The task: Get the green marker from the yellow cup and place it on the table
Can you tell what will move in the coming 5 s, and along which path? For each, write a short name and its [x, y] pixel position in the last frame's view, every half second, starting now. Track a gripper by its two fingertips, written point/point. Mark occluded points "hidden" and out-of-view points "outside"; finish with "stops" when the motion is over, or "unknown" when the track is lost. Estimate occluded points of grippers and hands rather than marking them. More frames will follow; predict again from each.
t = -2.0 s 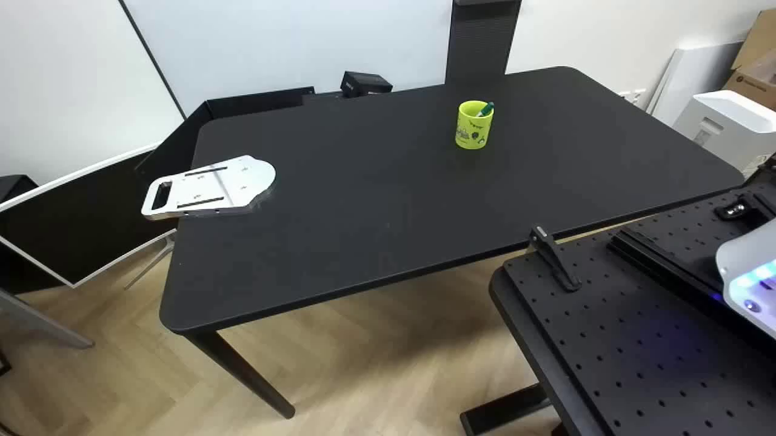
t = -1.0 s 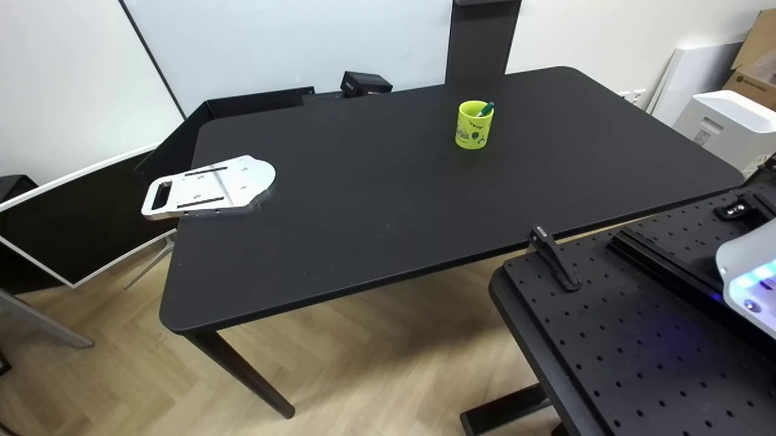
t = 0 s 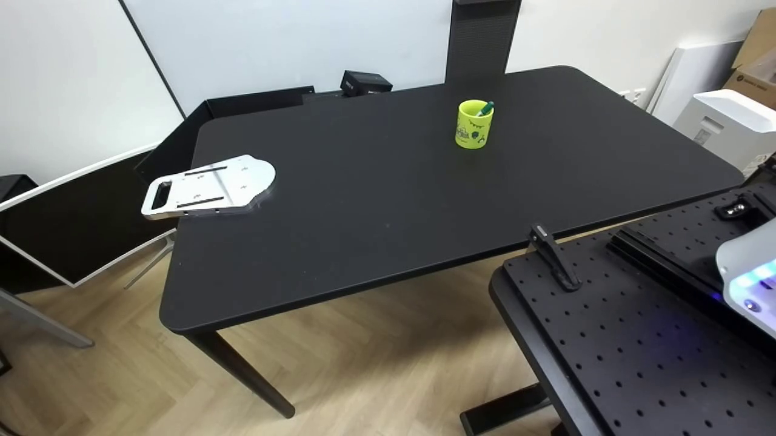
gripper: outside outside outside outside outside outside outside [515, 13]/[501, 12] [504, 41]/[493, 40] [502, 64]/[492, 63] [508, 78]/[498, 75]

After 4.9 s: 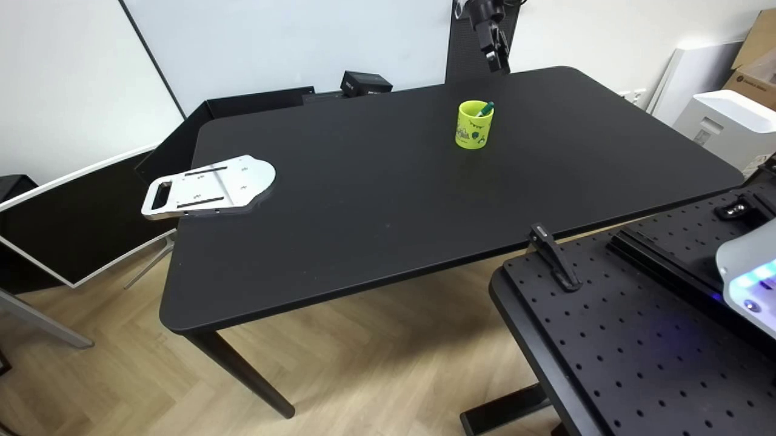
green marker: [478, 119] [478, 119] [478, 119] [478, 119] [478, 120] [478, 120] [480, 111] [483, 90] [490, 76] [505, 81] [521, 91]
gripper: [505, 75]/[496, 72] [513, 80]/[503, 76] [509, 85]/[500, 82] [499, 104]/[490, 101] [497, 111]/[492, 110] [497, 110]/[496, 110] [501, 100]/[500, 99] [506, 76]/[504, 75] [515, 58]/[513, 56] [528, 64]/[527, 62] [548, 73]/[547, 71]

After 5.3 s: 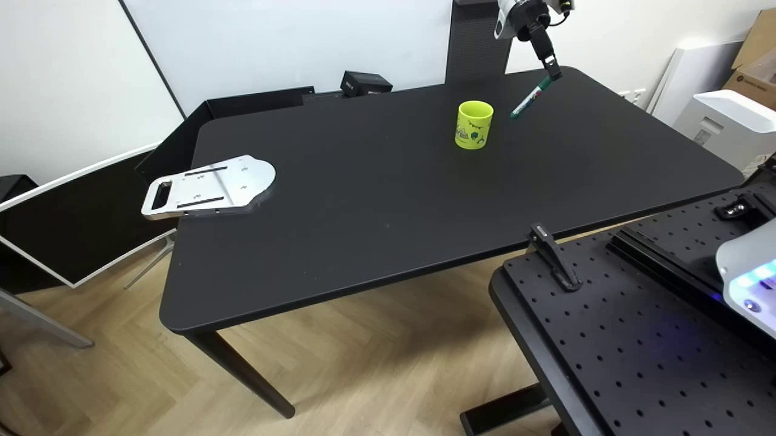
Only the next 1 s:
gripper: [556, 80]/[555, 77] [554, 95]/[553, 94] [537, 102]/[534, 103]

